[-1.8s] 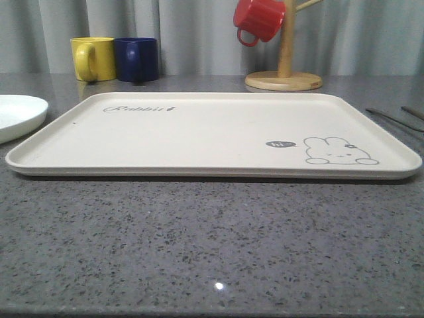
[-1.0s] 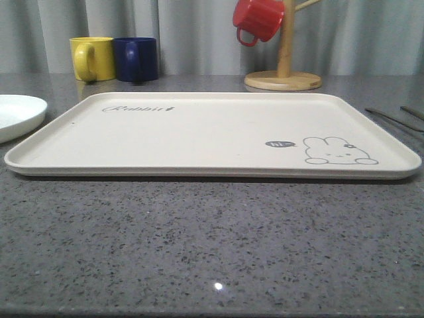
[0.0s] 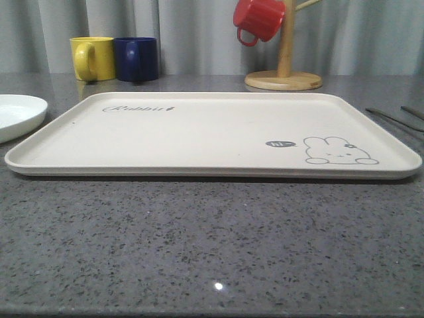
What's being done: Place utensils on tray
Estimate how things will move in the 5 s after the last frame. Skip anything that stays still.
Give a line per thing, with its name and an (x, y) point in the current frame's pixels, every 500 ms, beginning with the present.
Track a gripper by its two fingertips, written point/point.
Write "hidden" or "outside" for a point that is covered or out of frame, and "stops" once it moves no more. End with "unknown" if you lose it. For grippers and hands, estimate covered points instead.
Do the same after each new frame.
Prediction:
white round plate: (15, 117) (15, 117) (15, 117) (15, 117) (15, 117) (18, 115) (17, 53) (75, 37) (137, 95) (150, 113) (151, 117)
robot's left gripper: outside outside outside outside outside outside outside outside (59, 46)/(59, 46) (65, 66)/(71, 63) (49, 13)/(73, 5)

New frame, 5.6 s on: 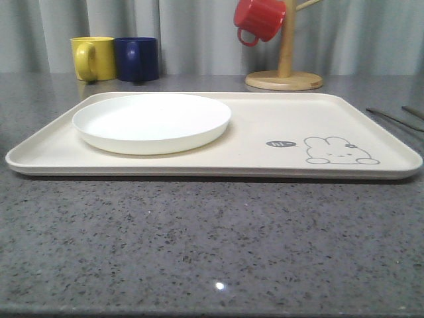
metal fork: (404, 123) (404, 123) (404, 123) (404, 123) (404, 123) (404, 123) (404, 123) (402, 111) (391, 58) (297, 105) (267, 131)
robot's right gripper: outside outside outside outside outside (414, 67)/outside (392, 116)/outside (408, 115)/(412, 115) (373, 45)/(377, 46) (281, 82)/(286, 82) (253, 108)/(257, 109)

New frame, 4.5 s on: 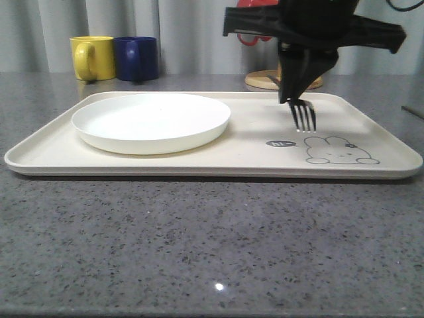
metal fork: (297, 105) (267, 131) stops
pair of metal chopsticks: (415, 113) (415, 113) (415, 113) (415, 113) (415, 113) (415, 113) (416, 113) (411, 86) (365, 85) (318, 124) (310, 137)
robot's right gripper: (281, 82)/(286, 82) (253, 108)/(257, 109) (243, 110)/(266, 113) (289, 43)/(318, 47) (414, 44)/outside (417, 93)/outside (421, 113)/outside (423, 87)/outside (326, 45)/(333, 46) (296, 102)/(303, 103) (286, 109)/(306, 112)

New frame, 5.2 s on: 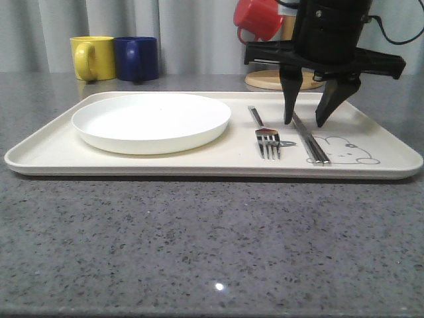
metal spoon: hidden hidden hidden hidden hidden hidden (367, 98) (348, 140) stops
robot's right gripper: (282, 107)/(309, 111) (386, 53)/(417, 54) outside outside outside outside (332, 74)/(337, 74) (320, 113)/(325, 114) (313, 100)/(340, 103) (423, 3)/outside outside

